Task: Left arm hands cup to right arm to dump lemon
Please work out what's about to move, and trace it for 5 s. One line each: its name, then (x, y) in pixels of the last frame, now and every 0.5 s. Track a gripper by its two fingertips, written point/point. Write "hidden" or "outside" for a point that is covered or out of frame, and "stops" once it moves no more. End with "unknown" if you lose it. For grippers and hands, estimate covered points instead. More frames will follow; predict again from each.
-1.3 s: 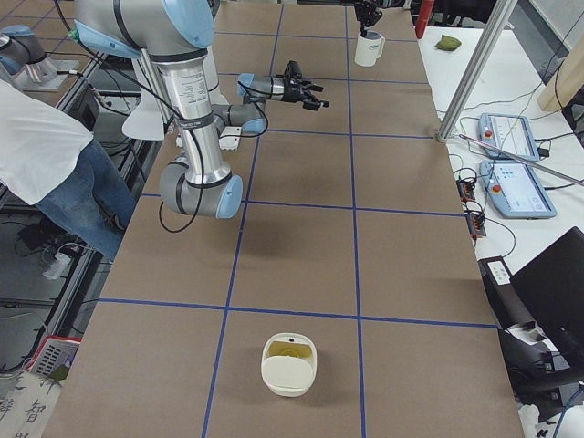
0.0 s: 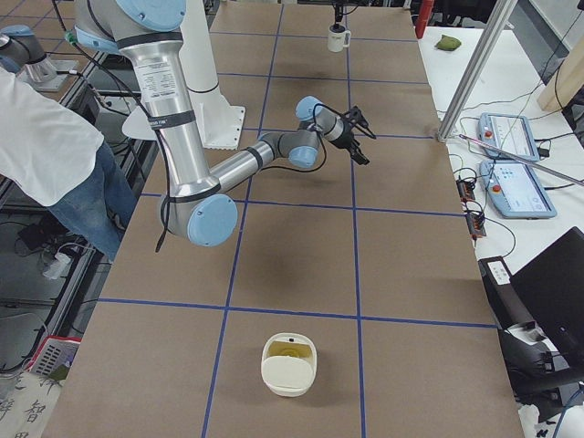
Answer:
white mug: (338, 38) (336, 42) (334, 46) (332, 48) stops
robot's left gripper: (336, 30)/(336, 31) (331, 33)/(332, 34) (332, 36)/(332, 37) (330, 41)/(330, 42) (330, 35)/(331, 43) (337, 15)/(337, 24) outside/(339, 6) outside/(338, 2) outside/(337, 1) outside/(335, 1) outside/(328, 1)
robot's right gripper: (358, 147)/(367, 162) (359, 156)/(367, 175) (357, 161)/(365, 180) (354, 162)/(362, 182) (354, 165)/(361, 186) (356, 189)/(362, 213) (339, 241)/(351, 265) (307, 269)/(318, 298) (298, 273)/(308, 303) stops

